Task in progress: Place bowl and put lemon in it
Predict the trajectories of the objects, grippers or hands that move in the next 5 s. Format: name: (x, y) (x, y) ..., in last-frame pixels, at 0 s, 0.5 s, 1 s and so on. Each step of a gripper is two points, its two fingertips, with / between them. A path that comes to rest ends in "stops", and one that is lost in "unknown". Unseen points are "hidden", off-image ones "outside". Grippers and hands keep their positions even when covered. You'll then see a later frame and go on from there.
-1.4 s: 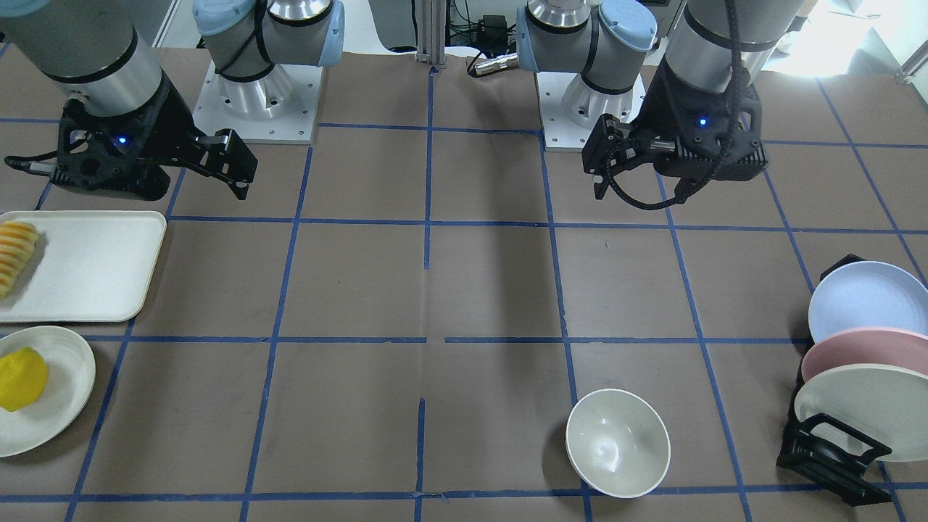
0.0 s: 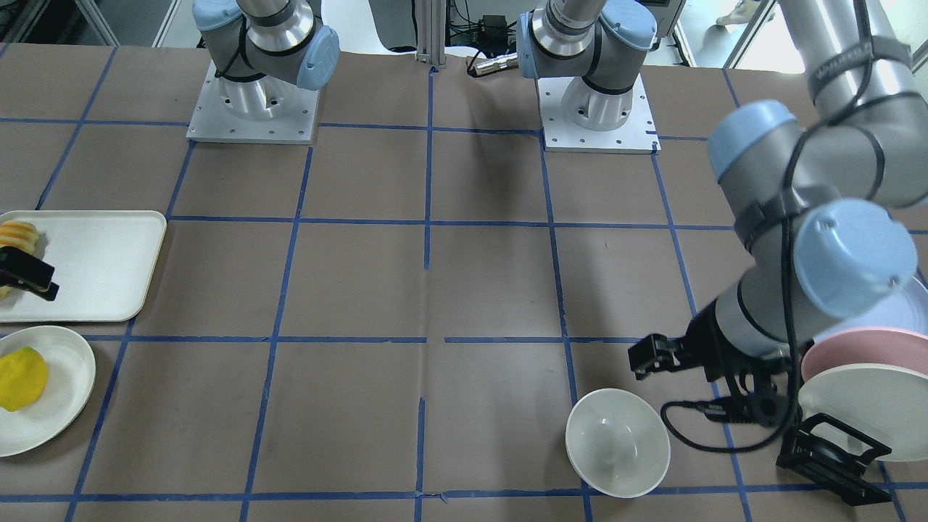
white bowl: (618, 442) (618, 442) (615, 440) (586, 420) (557, 401) (525, 381) (487, 361) (449, 341) (426, 329) stops
yellow lemon: (20, 378) (20, 378) (20, 376) (13, 349) (6, 322) (37, 306) (127, 307) (217, 308) (308, 316) (394, 334) (411, 338)
robot's left gripper: (701, 370)/(637, 369) (707, 447)/(649, 441) (684, 453)/(634, 447) (656, 443)/(646, 442) (643, 432)/(643, 432) (527, 362)/(527, 362) (467, 336)/(467, 336) (471, 340)/(464, 340) (561, 304)/(507, 299) (654, 208)/(584, 199) (657, 196)/(588, 188)
robot's right gripper: (53, 289)/outside (28, 341)/outside (40, 365)/outside (42, 370)/outside (15, 343)/outside (37, 279)/outside (149, 272)/(101, 268) (243, 283)/(199, 279) (337, 310)/(296, 306) (416, 326)/(380, 322) (443, 334)/(409, 331)

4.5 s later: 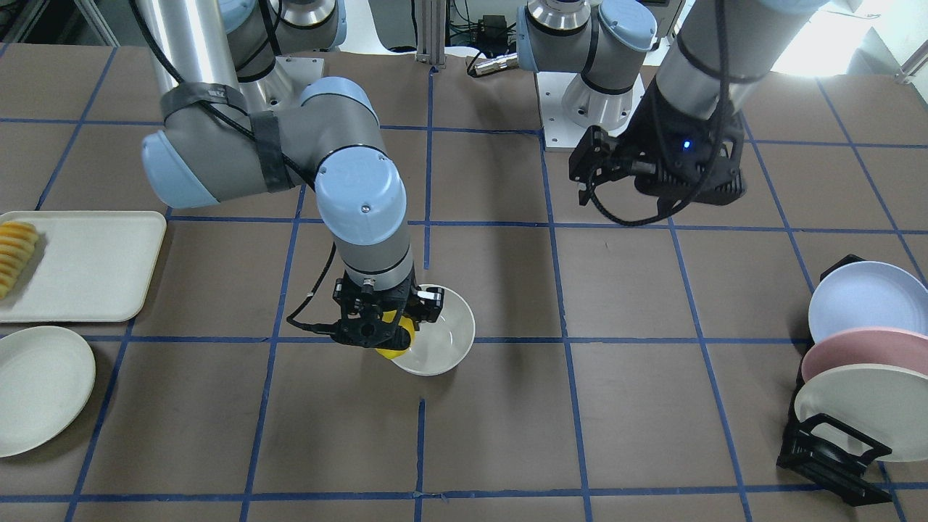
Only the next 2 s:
yellow lemon: (393, 334) (410, 337) (425, 341) stops
robot's left gripper: (653, 212)/(583, 203) (656, 195)/(587, 187) (673, 199)/(601, 193) stops
robot's right gripper: (413, 326)/(377, 321) (443, 334)/(409, 331) (440, 334)/(406, 331) (446, 328)/(392, 323) (394, 290)/(329, 284)

